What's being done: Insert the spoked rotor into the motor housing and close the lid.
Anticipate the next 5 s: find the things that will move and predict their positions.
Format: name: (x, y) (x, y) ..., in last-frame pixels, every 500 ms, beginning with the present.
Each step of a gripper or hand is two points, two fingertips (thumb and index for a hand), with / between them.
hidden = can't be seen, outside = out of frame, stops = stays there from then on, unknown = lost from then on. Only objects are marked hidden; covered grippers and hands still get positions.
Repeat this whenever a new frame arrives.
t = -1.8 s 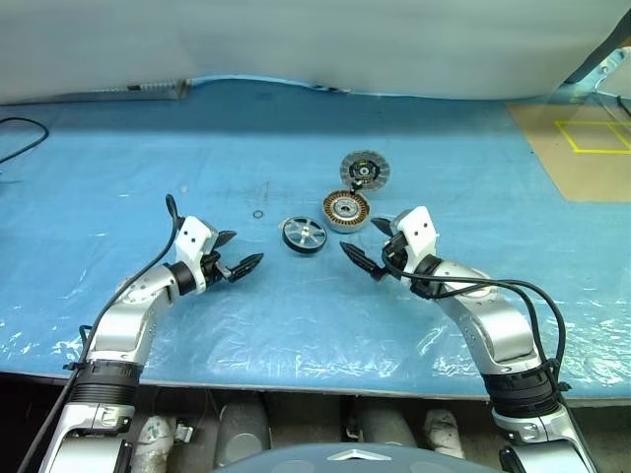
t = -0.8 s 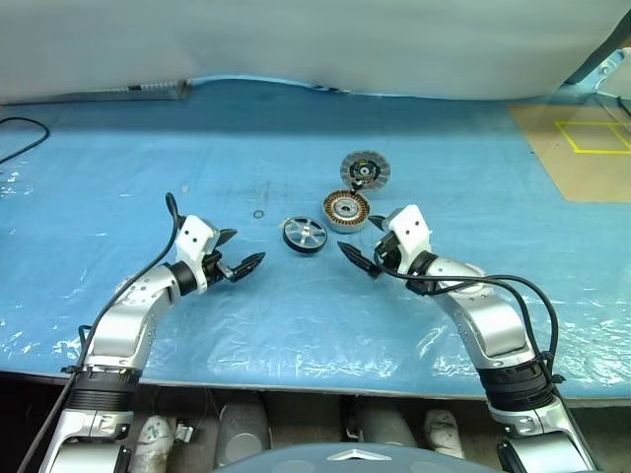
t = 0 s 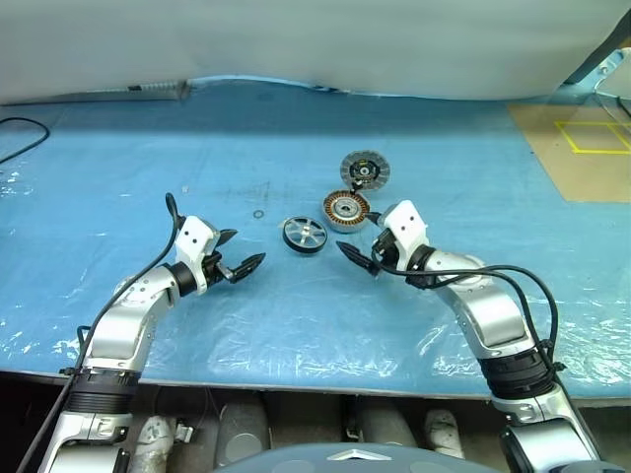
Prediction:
motor housing with copper windings: (346, 211) (346, 211) (346, 211) (346, 211) (349, 213) (352, 236) (351, 252) (356, 252) (387, 234) (405, 224) (405, 224)
round gray motor lid: (365, 171) (365, 171) (364, 170) (364, 170) (367, 174) (370, 196) (368, 208) (370, 206) (404, 190) (424, 180) (424, 180)
left gripper: (238, 231)/(265, 253) (247, 225)/(276, 249) (245, 230)/(274, 253) (241, 236)/(271, 258) (240, 236)/(270, 257) (241, 236)/(271, 258) (243, 236)/(273, 258) (248, 235)/(277, 258) stops
right gripper: (365, 215)/(336, 241) (357, 211)/(339, 233) (347, 209)/(333, 235) (347, 211)/(332, 239) (349, 214)/(341, 235) (354, 239)/(351, 258) (355, 249)/(347, 280) (355, 228)/(346, 266) (369, 229)/(347, 259) (383, 218)/(353, 242) (395, 208)/(370, 233)
human hand: outside outside outside outside outside (574, 328)/(572, 312) (467, 273)/(464, 261) (379, 253)/(374, 241) (521, 326)/(517, 311) (606, 370)/(602, 353) outside

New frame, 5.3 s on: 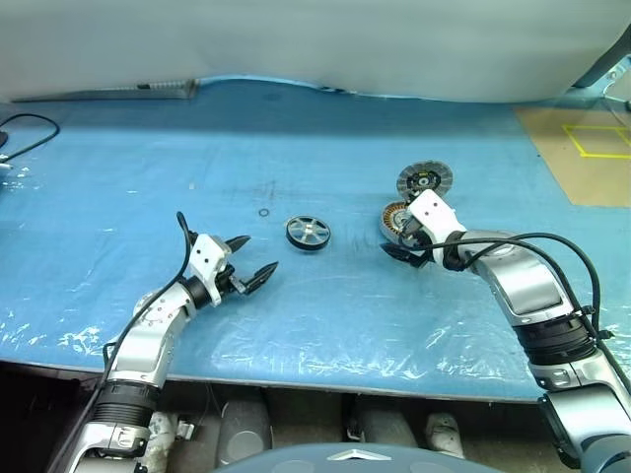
motor housing with copper windings: (405, 224) (401, 225) (377, 234) (354, 244) (356, 243) (354, 244) (357, 244) (360, 245) stops
round gray motor lid: (424, 180) (419, 182) (391, 190) (366, 198) (366, 197) (363, 196) (367, 197) (370, 198) stops
small ring washer: (263, 213) (263, 213) (261, 213) (262, 213) (264, 213) (262, 213) (265, 212) (268, 212) (274, 212) (276, 212) (283, 210)
left gripper: (250, 236)/(278, 262) (258, 240)/(285, 268) (274, 255)/(296, 291) (275, 257)/(296, 293) (272, 254)/(292, 288) (256, 226)/(279, 251) (243, 195)/(269, 211) (251, 200)/(277, 218) (260, 203)/(283, 215) (275, 210)/(281, 213) (281, 206)/(286, 210)
right gripper: (401, 223)/(381, 245) (394, 224)/(377, 244) (370, 233)/(361, 248) (350, 239)/(339, 259) (361, 226)/(336, 256) (377, 246)/(347, 272) (372, 242)/(341, 269) (371, 242)/(341, 268) (370, 238)/(339, 266) (370, 240)/(339, 267) (378, 248)/(346, 274)

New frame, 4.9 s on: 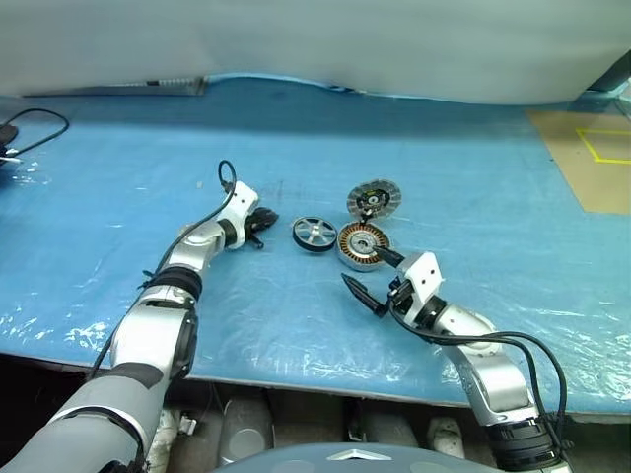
small ring washer: (275, 215) (315, 189) (366, 226) (366, 241) (366, 242) (364, 242) (362, 242) (359, 241) stops
left gripper: (273, 212)/(278, 216) (313, 182)/(318, 189) (365, 220)/(368, 228) (368, 237)/(370, 243) (369, 238)/(372, 246) (393, 223)/(402, 247) (338, 245)/(340, 248) (315, 254)/(318, 257) (310, 258)/(313, 261) (310, 261)/(313, 264) (307, 263)/(310, 266)
right gripper: (373, 247)/(341, 274) (401, 248)/(368, 273) (399, 258)/(365, 281) (399, 258)/(364, 281) (394, 259)/(361, 282) (405, 231)/(371, 258) (379, 230)/(375, 236) (364, 231)/(360, 236) (360, 236)/(357, 240) stops

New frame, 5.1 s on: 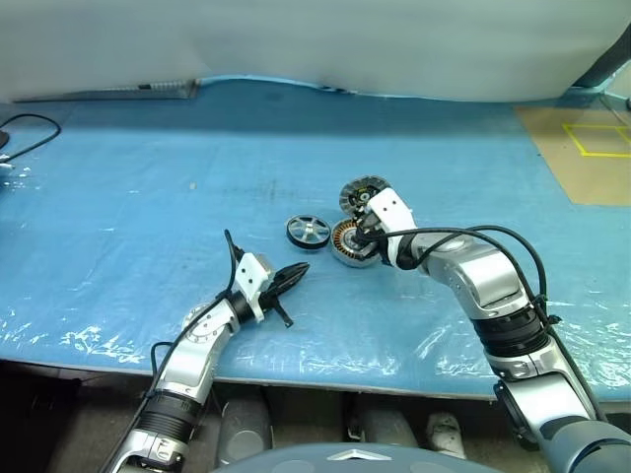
spoked rotor: (309, 233) (309, 233) (309, 233) (311, 233) (310, 233) (307, 233) (311, 228) (303, 227) (300, 228) (308, 228) (329, 232)
left gripper: (307, 263)/(310, 266) (292, 252)/(295, 255) (288, 211)/(297, 220) (300, 217)/(308, 231) (302, 221)/(310, 237) (298, 226)/(308, 242) (303, 224)/(310, 236) (293, 226)/(298, 235) (288, 230)/(292, 236) (294, 230)/(298, 236) (314, 231)/(317, 237)
right gripper: (357, 236)/(354, 239) (346, 228)/(343, 232) (344, 235)/(341, 238) (348, 239)/(345, 243) (351, 237)/(348, 241) (354, 233)/(351, 236) (358, 235)/(355, 238) (372, 240)/(369, 244) (379, 243)/(376, 247) (381, 246)/(378, 250) (386, 253)/(383, 257)

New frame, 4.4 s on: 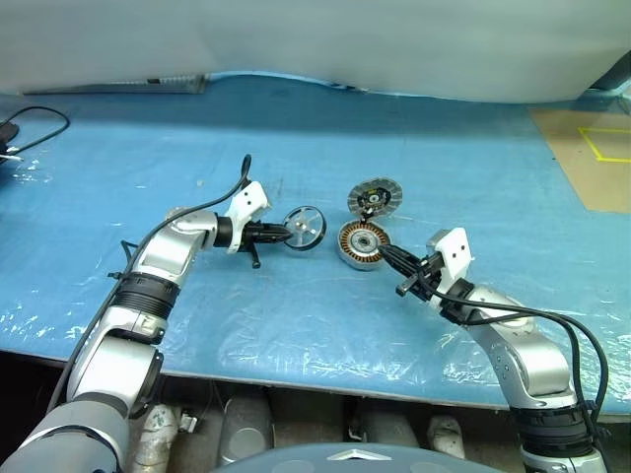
round gray motor lid: (375, 198) (374, 198) (373, 198) (372, 198) (371, 198) (368, 198) (367, 201) (361, 215) (356, 230) (355, 235) (353, 236)
spoked rotor: (304, 228) (324, 231) (345, 235) (362, 238) (361, 242) (357, 240) (357, 240) hidden hidden hidden hidden
left gripper: (290, 230)/(294, 236) (310, 231)/(314, 237) (331, 232)/(333, 238) (346, 234)/(349, 240) (349, 235)/(352, 244) (324, 259)/(327, 262) (316, 260)/(319, 263) (316, 261)/(319, 264) (315, 262)/(318, 265) (315, 256)/(318, 259) (314, 254)/(317, 257)
right gripper: (381, 244)/(378, 248) (385, 252)/(382, 255) (389, 259)/(386, 262) (391, 265)/(388, 268) (396, 257)/(393, 260) (406, 213)/(403, 216) (388, 179)/(385, 183) (368, 201)/(366, 205) (349, 224)/(347, 228) (345, 222)/(342, 226) (347, 221)/(340, 227)

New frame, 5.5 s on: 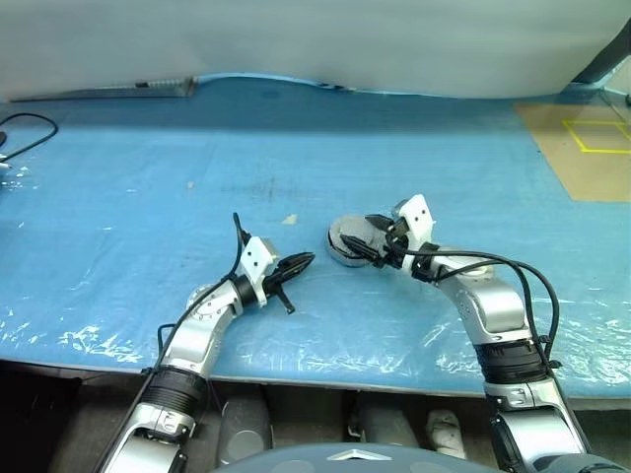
left gripper: (313, 253)/(315, 256) (312, 252)/(314, 255) (311, 252)/(313, 255) (302, 240)/(305, 243) (316, 226)/(319, 229) (334, 225)/(337, 228) (339, 230)/(341, 234) stops
right gripper: (365, 217)/(340, 235) (360, 217)/(335, 241) (355, 218)/(333, 237) (355, 219)/(332, 238) (355, 219)/(332, 238) (355, 220)/(332, 238) (362, 220)/(331, 244) (381, 220)/(350, 242) (395, 238)/(367, 238) (369, 240)/(364, 239) (377, 246)/(374, 243)

